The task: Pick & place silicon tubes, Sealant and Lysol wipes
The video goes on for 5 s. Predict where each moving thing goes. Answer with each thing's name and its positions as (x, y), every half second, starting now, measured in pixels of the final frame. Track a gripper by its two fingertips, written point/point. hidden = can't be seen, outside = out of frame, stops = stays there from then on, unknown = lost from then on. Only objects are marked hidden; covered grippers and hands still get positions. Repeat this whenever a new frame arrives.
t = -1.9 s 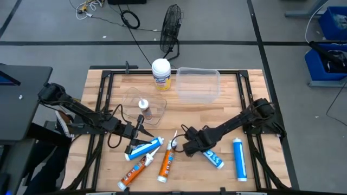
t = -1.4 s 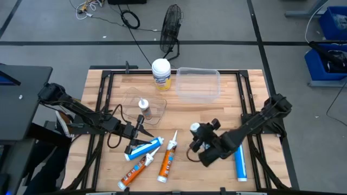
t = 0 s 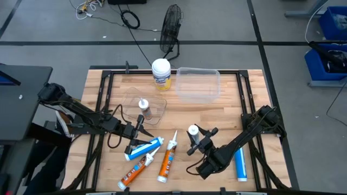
robot's left gripper: (154, 137)/(152, 144) (154, 137)/(152, 144) (154, 137)/(152, 144) (154, 138)/(152, 144) (155, 130)/(154, 136) (148, 130)/(146, 136) (140, 123)/(139, 129) stops
robot's right gripper: (187, 130)/(194, 125) (187, 132)/(194, 126) (187, 135)/(194, 128) (189, 133)/(197, 125) (193, 132)/(200, 124) (198, 132)/(205, 123) (200, 136)/(205, 125) (201, 128)/(205, 120) (199, 127)/(204, 119) (195, 134)/(203, 123) (194, 138)/(202, 126)

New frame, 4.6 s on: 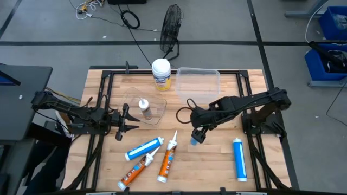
blue silicone tube: (196, 137) (195, 137) (194, 137) (195, 137) (195, 137) (196, 136) (196, 127) (198, 105) (198, 78) (203, 71) (203, 76)
robot's right gripper: (195, 135)/(203, 123) (193, 138)/(201, 126) (191, 141)/(198, 129) (193, 139)/(198, 128) (194, 137)/(198, 130) (194, 136)/(198, 129) (197, 130)/(200, 123) (196, 104)/(201, 97) (199, 77)/(205, 71) (202, 67)/(209, 63) (199, 74)/(205, 69)

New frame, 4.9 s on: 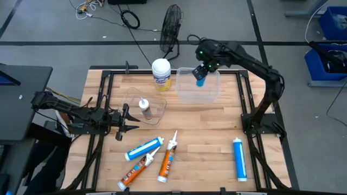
blue silicone tube: (203, 75) (202, 79) (200, 79) (198, 80) stops
robot's right gripper: (200, 73)/(206, 68) (199, 76)/(204, 72) (197, 76)/(203, 72) (195, 77)/(201, 73) (194, 78)/(201, 73) (195, 76)/(201, 71) (203, 74)/(211, 70) (202, 105)/(210, 100) (220, 144)/(229, 141) (229, 151)/(238, 150) (235, 147)/(244, 146)

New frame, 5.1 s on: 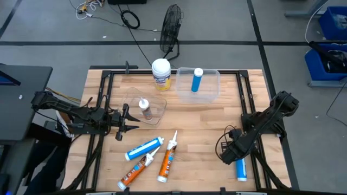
blue silicone tube: (240, 160) (239, 161) (233, 160) (218, 150) (212, 139) (207, 135) (206, 136) (206, 138) (205, 135) (202, 142) (206, 143)
robot's right gripper: (235, 147)/(244, 146) (231, 149)/(242, 147) (225, 147)/(232, 146) (209, 137)/(215, 135) (204, 127)/(209, 123) (200, 125)/(206, 119) (197, 129)/(204, 124) (198, 131)/(203, 126) (197, 128)/(203, 123) (189, 134)/(193, 129) (195, 135)/(200, 131)

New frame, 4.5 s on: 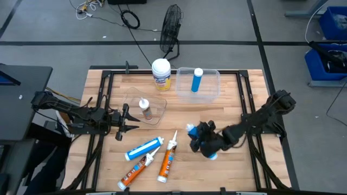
blue silicone tube: (202, 142) (206, 143) (208, 145) (207, 147) (200, 145) (198, 146) (195, 147) (198, 149) (201, 150) (201, 147) (198, 138)
robot's right gripper: (189, 134)/(193, 129) (195, 135)/(200, 131) (196, 137)/(201, 132) (195, 141)/(201, 135) (190, 137)/(196, 132) (187, 136)/(194, 130) (186, 133)/(193, 127) (189, 134)/(193, 131) (188, 136)/(195, 131) (192, 141)/(199, 135) (191, 137)/(196, 133)

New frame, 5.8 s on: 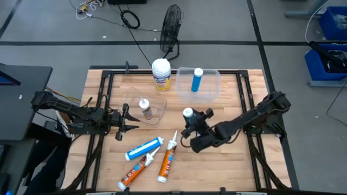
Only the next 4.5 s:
blue silicone tube: (192, 123) (194, 124) (196, 124) (197, 128) (199, 130) stops
robot's right gripper: (183, 115)/(190, 109) (192, 113)/(198, 110) (191, 117)/(198, 112) (191, 123)/(199, 117) (190, 124)/(200, 117) (191, 124)/(200, 115) (194, 121)/(200, 111) (193, 116)/(201, 107) (195, 122)/(205, 115) (195, 127)/(205, 119)

